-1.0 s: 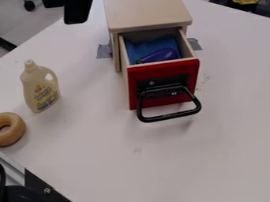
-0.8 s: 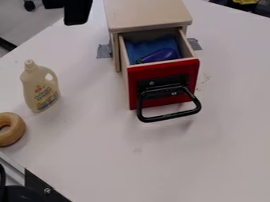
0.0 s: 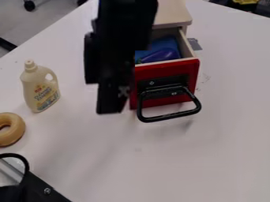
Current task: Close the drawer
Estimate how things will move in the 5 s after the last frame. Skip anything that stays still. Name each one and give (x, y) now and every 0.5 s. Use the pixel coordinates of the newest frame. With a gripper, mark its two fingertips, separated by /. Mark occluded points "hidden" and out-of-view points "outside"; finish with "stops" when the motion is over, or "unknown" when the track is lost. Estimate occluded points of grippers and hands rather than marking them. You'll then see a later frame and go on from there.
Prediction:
red drawer with black handle: (158, 70) (158, 70) (158, 70) (158, 70) (156, 65) (152, 55) (151, 50) (150, 49) (150, 49) (150, 47) (149, 46)
black robot gripper: (109, 113)/(92, 83) (114, 142)/(100, 112) (127, 156)/(115, 126) (152, 144)/(140, 117) (166, 118)/(154, 94) (163, 97)/(142, 78) (161, 86)/(140, 69) (151, 85)/(138, 69) (149, 84)/(139, 67) (147, 80)/(137, 65) (146, 77)/(136, 63)

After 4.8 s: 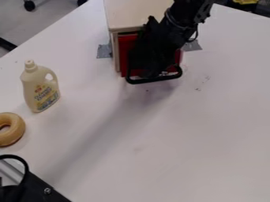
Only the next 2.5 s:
black robot gripper: (146, 78)/(136, 64) (145, 77)/(135, 63) (143, 76)/(134, 62) (137, 77)/(127, 59) (132, 43)/(123, 29) (132, 8)/(123, 0)

